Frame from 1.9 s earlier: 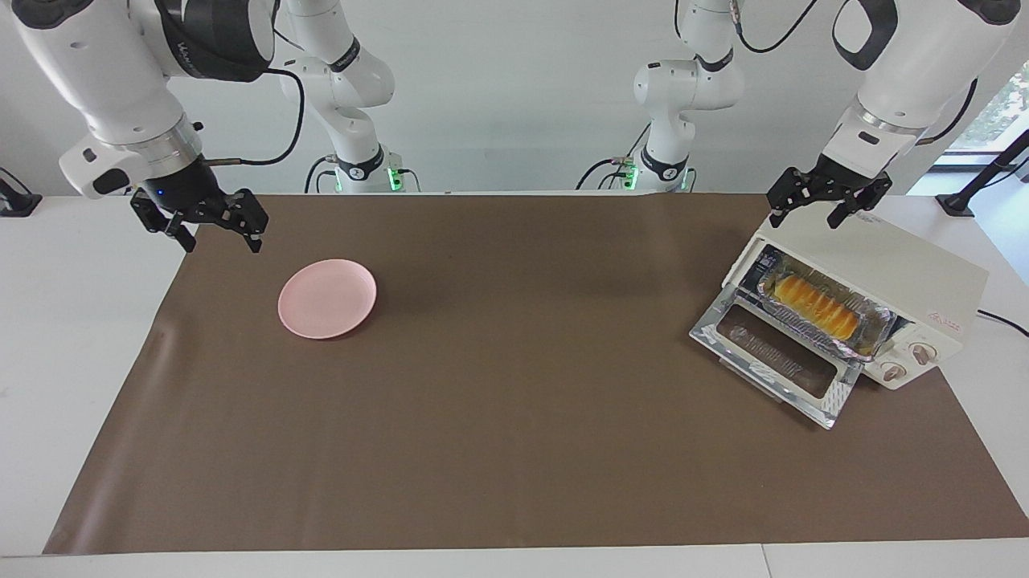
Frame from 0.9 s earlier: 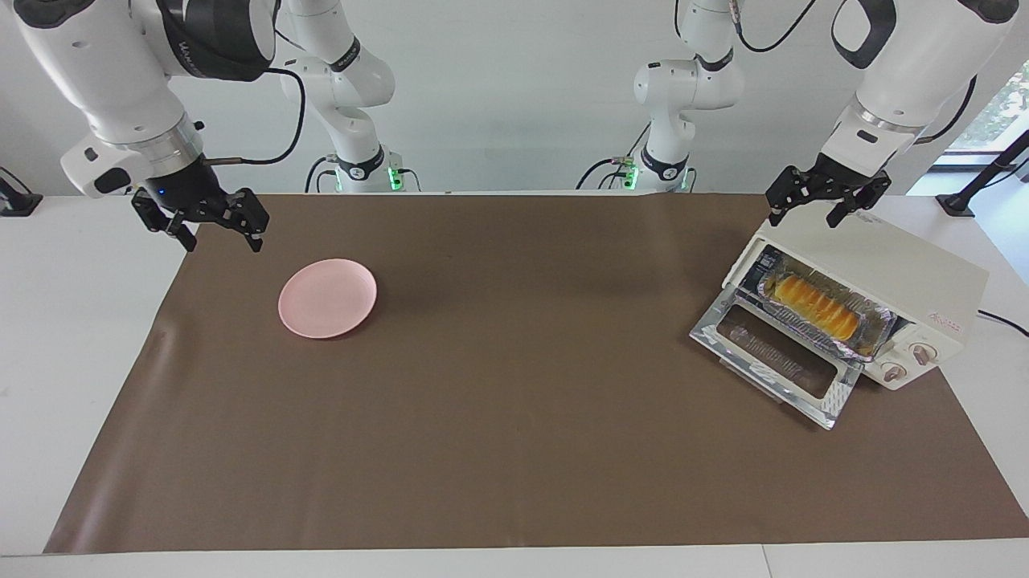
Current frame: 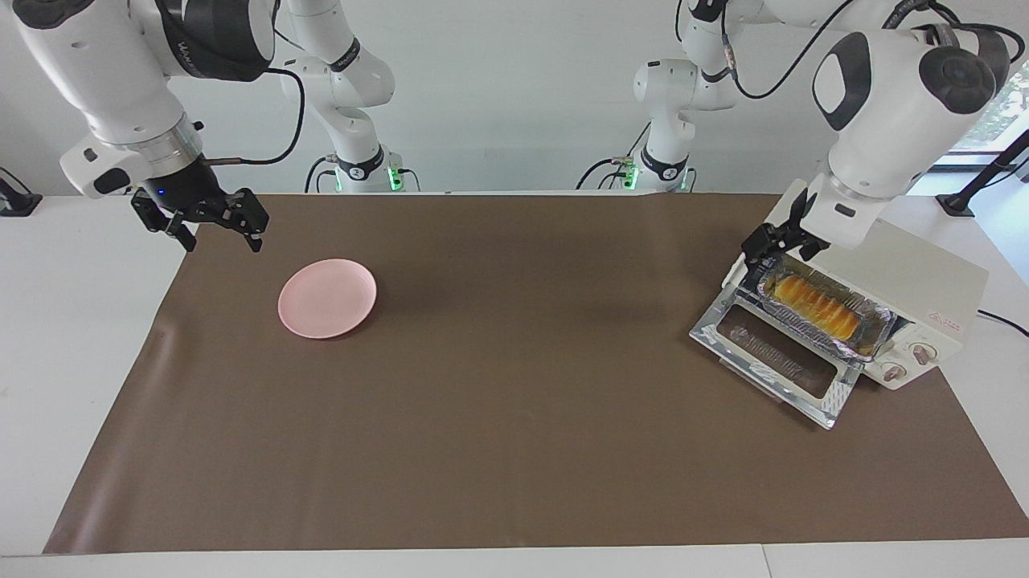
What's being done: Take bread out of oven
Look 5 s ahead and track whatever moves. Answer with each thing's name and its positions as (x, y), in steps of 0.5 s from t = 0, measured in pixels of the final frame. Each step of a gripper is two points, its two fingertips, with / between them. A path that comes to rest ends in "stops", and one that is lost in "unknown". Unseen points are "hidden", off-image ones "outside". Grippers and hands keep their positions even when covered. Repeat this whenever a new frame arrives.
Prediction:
robot's left gripper: (753, 269)/(804, 258) (758, 336)/(799, 306) (773, 354)/(810, 322) (776, 354)/(811, 322) (778, 355)/(812, 322) (779, 353)/(813, 320) (780, 352)/(814, 319) (776, 349)/(809, 317) (772, 347)/(805, 316) (770, 346)/(800, 317) (782, 336)/(790, 329)

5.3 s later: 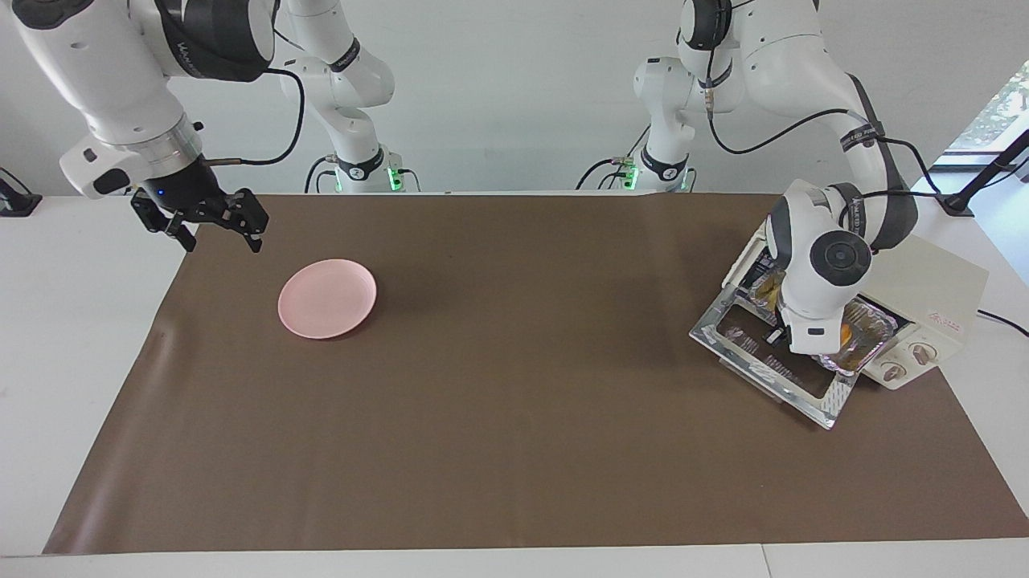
golden ridged bread loaf: (809, 315) (793, 329) (731, 350) (650, 348) (605, 339) (548, 323) (534, 321) (525, 316) stops
aluminium foil tray: (818, 316) (805, 329) (740, 345) (661, 344) (615, 337) (557, 322) (541, 319) (530, 314) stops
robot's left gripper: (784, 333)/(785, 332) (769, 344)/(770, 343) (699, 356)/(700, 356) (616, 352)/(616, 351) (562, 340)/(563, 340) (509, 319)/(510, 319) (501, 319)/(502, 319) (491, 318)/(494, 318) (483, 337)/(521, 328) (558, 315)/(606, 303) (711, 266)/(761, 259)
robot's right gripper: (193, 247)/(254, 248) (193, 247)/(254, 248) (193, 247)/(254, 248) (193, 247)/(254, 248) (193, 247)/(254, 248) (197, 242)/(258, 243) (196, 238)/(256, 239) (196, 237)/(256, 239) (197, 238)/(257, 239) (209, 253)/(271, 252) (312, 283)/(370, 276)

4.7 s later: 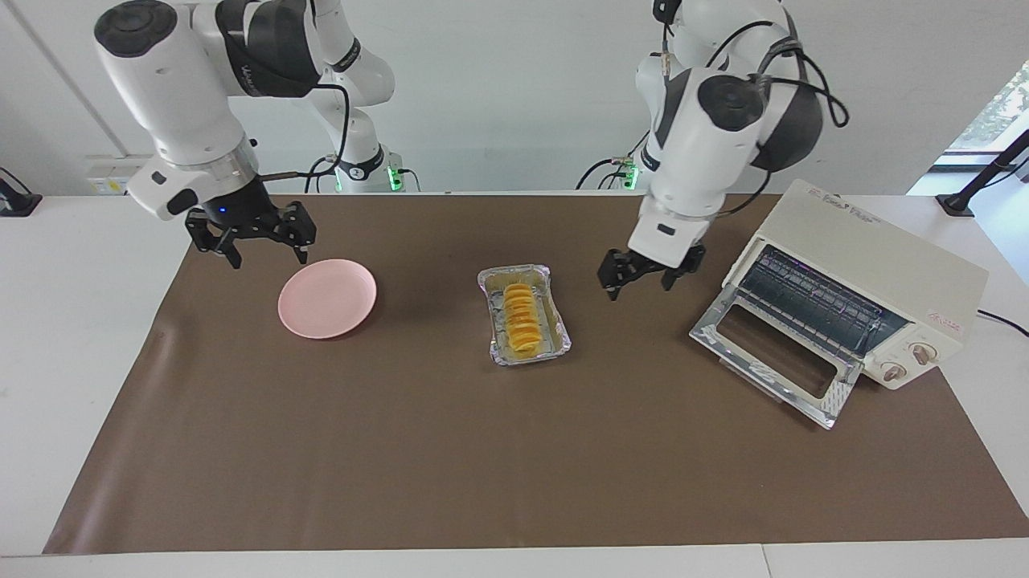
golden ridged bread loaf: (521, 318) (521, 318) (521, 318) (521, 318) (521, 318) (521, 318) (520, 319) (517, 322) (477, 338) (370, 369) (301, 383)
aluminium foil tray: (524, 315) (524, 315) (524, 315) (524, 315) (524, 315) (524, 315) (524, 315) (521, 319) (479, 336) (362, 368) (293, 381)
robot's left gripper: (634, 292)/(684, 283) (740, 248)/(789, 239) (772, 221)/(820, 210) (761, 221)/(812, 215) (739, 221)/(791, 218) (754, 224)/(805, 219) stops
robot's right gripper: (249, 267)/(310, 262) (356, 294)/(409, 287) (424, 298)/(471, 293) (444, 301)/(489, 296) (454, 312)/(498, 308) (456, 317)/(497, 313) (471, 320)/(495, 318) (486, 319)/(487, 319) (451, 331)/(452, 331) (331, 362)/(332, 362) (262, 378)/(263, 378)

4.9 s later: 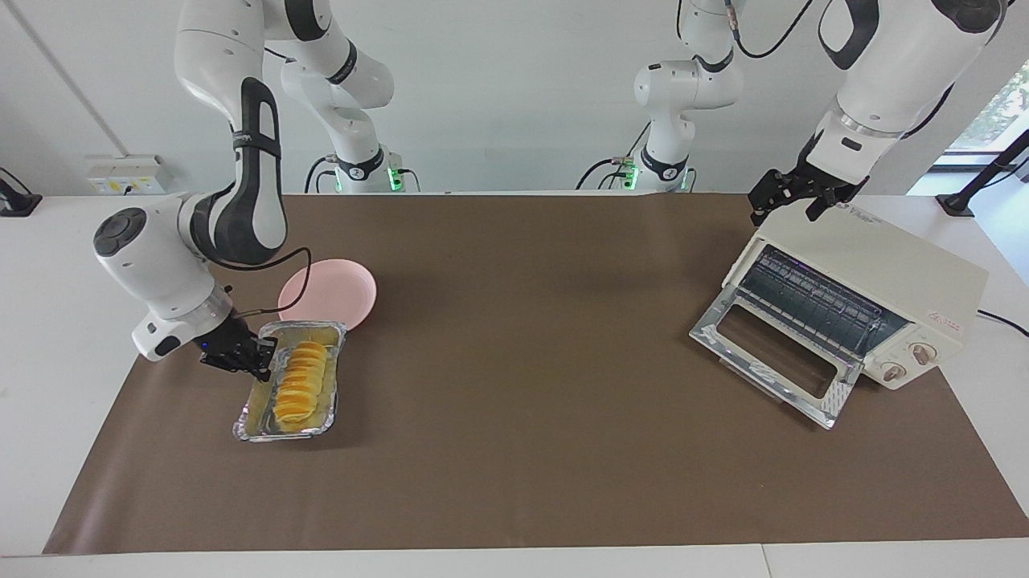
golden ridged bread loaf: (301, 382) (302, 385) (315, 384) (318, 384) (318, 384) (318, 384) (318, 385) (313, 366) (318, 313) (332, 275) (337, 281)
robot's right gripper: (265, 377)/(266, 377) (276, 379)/(277, 379) (280, 378)/(282, 377) (270, 380)/(307, 373) (286, 378)/(333, 370) (293, 378)/(338, 371) (309, 377)/(331, 374) (311, 364)/(317, 362) (308, 291)/(315, 290) (329, 263)/(336, 261) (333, 270)/(342, 269)

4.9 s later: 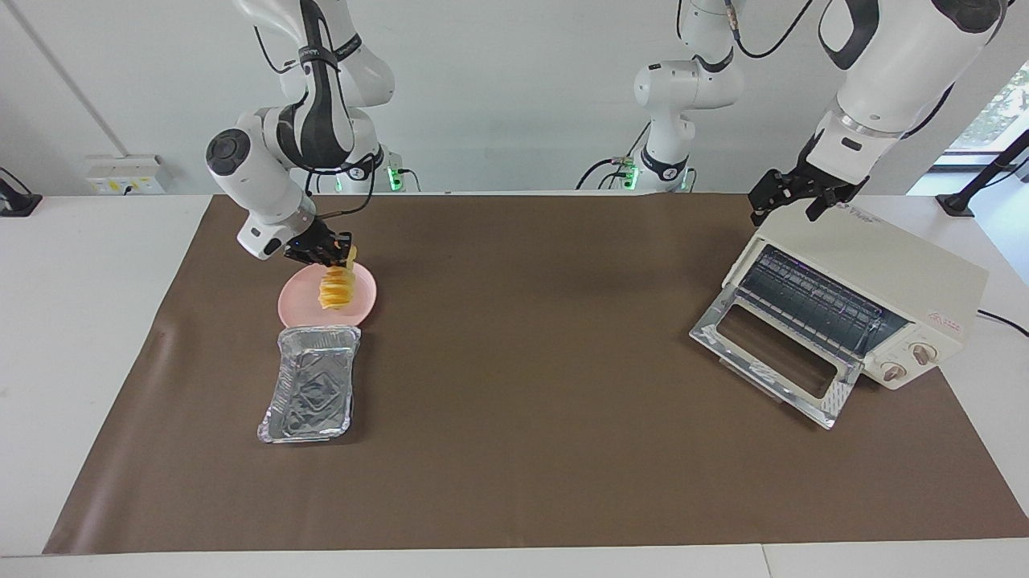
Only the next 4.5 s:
robot's right gripper: (334, 268)/(342, 267) (330, 282)/(340, 280) (325, 284)/(344, 281) (309, 285)/(350, 278) (278, 279)/(325, 272) (238, 231)/(292, 226) (224, 227)/(281, 223) (218, 236)/(275, 233) (205, 235)/(264, 233) (202, 236)/(261, 235)

